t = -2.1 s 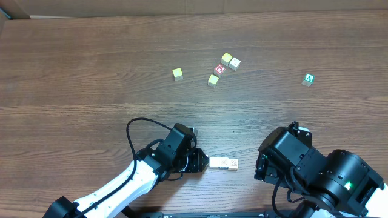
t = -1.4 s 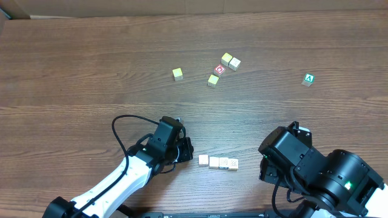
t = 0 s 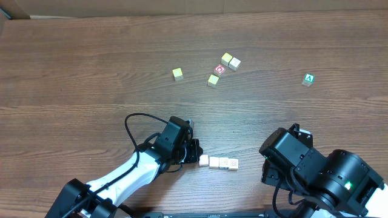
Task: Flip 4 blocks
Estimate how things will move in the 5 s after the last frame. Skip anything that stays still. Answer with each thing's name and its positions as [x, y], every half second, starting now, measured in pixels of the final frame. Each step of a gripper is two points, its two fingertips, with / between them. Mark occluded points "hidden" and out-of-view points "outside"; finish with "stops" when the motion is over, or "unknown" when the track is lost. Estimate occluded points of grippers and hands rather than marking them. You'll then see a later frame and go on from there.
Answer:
robot's left gripper: [201, 153]/[201, 153] [201, 153]/[201, 153] [201, 153]/[201, 153] [193, 147]/[193, 147] [183, 159]/[183, 159] [192, 157]/[193, 157] [198, 159]/[198, 159] stops
robot's right gripper: [265, 169]/[285, 174] [265, 169]/[285, 174] [265, 169]/[285, 174] [266, 168]/[285, 173] [258, 160]/[275, 164] [258, 166]/[274, 170] [258, 167]/[273, 171] [261, 166]/[268, 169] [257, 169]/[257, 169] [242, 166]/[242, 166] [243, 164]/[243, 164]

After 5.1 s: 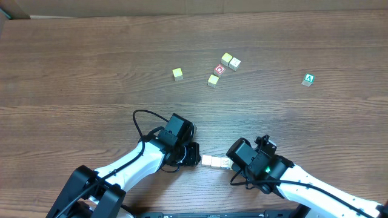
pale wooden letter block: [226, 163] [226, 163] [226, 163] [225, 163] [223, 164] [221, 165] [219, 166] stops
pale wooden block marked B: [235, 164] [235, 164] [235, 164] [234, 165] [231, 167] [229, 169] [227, 170] [227, 171] [226, 171] stops
robot's left gripper: [198, 160]/[198, 160] [198, 160]/[198, 160] [197, 160]/[199, 160] [196, 166]/[196, 166] [196, 164]/[196, 164] [195, 161]/[195, 161] [193, 157]/[193, 157] [195, 152]/[195, 152] [200, 152]/[200, 152] [198, 151]/[198, 151] [197, 149]/[197, 149]
robot's right gripper: [244, 165]/[244, 165] [244, 166]/[244, 166] [242, 164]/[242, 164] [241, 166]/[241, 166] [237, 168]/[237, 168] [235, 173]/[235, 173] [233, 177]/[233, 177] [232, 178]/[232, 178] [232, 180]/[232, 180] [229, 179]/[229, 179] [227, 179]/[227, 179]

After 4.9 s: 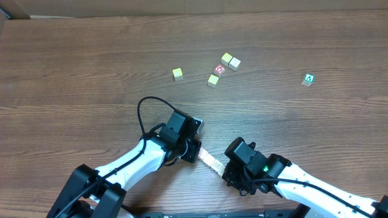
wooden block with red letter: [202, 154] [202, 154] [202, 152] [203, 151] [204, 151] [206, 149] [211, 146] [216, 142] [221, 139] stops
wooden block with yellow face: [209, 160] [209, 159] [209, 159] [209, 159] [210, 158] [210, 157] [213, 155] [216, 152] [218, 150] [218, 150] hidden
robot's left gripper: [197, 150]/[197, 150] [198, 148]/[198, 148] [199, 147]/[199, 147] [200, 146]/[200, 146] [200, 145]/[200, 145] [203, 143]/[203, 143] [203, 143]/[203, 143] [204, 143]/[204, 143] [207, 145]/[207, 145] stops
robot's right gripper: [228, 179]/[228, 179] [227, 179]/[227, 179] [226, 180]/[226, 180] [224, 180]/[224, 180] [224, 180]/[224, 180] [222, 181]/[222, 181] [222, 181]/[222, 181] [222, 181]/[222, 181] [218, 179]/[218, 179] [217, 180]/[217, 180] [217, 167]/[217, 167]

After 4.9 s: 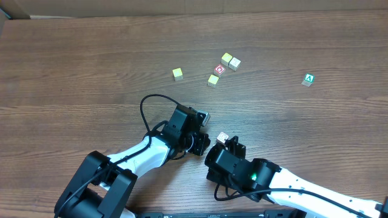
robot's left gripper: [209, 143]/[209, 143] [209, 142]/[209, 142] [209, 142]/[209, 142] [209, 141]/[209, 141] [210, 140]/[210, 140] [210, 139]/[210, 139] [210, 139]/[210, 139] [209, 139]/[209, 139] [208, 137]/[208, 137] [186, 121]/[186, 121] [142, 150]/[142, 150]
robot's right gripper: [214, 172]/[214, 172] [235, 136]/[235, 136] [231, 131]/[231, 131] [228, 131]/[228, 131] [225, 131]/[225, 131] [222, 131]/[222, 131] [220, 132]/[220, 132] [218, 133]/[218, 133] [216, 129]/[216, 129] [244, 99]/[251, 101] [248, 91]/[280, 101]

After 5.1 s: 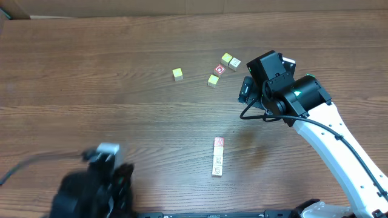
robot's left gripper: [132, 166]/[132, 166] [100, 175]/[136, 181] [101, 175]/[137, 181] [102, 156]/[142, 169] [111, 123]/[150, 136] [120, 118]/[155, 128] [120, 126]/[152, 131] stops
robot's right gripper: [248, 92]/[281, 101] [246, 94]/[278, 104] [246, 94]/[278, 104] [246, 95]/[278, 104] [245, 94]/[278, 104] [245, 94]/[278, 104] [245, 95]/[277, 104] [245, 95]/[277, 104] [245, 95]/[277, 104] [245, 95]/[277, 104] [261, 83]/[299, 85]

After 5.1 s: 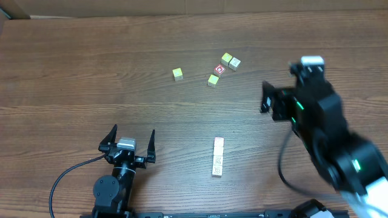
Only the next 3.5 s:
robot's right gripper: [265, 85]/[304, 84] [283, 122]/[316, 118] [271, 128]/[301, 122] [279, 125]/[310, 122] stops

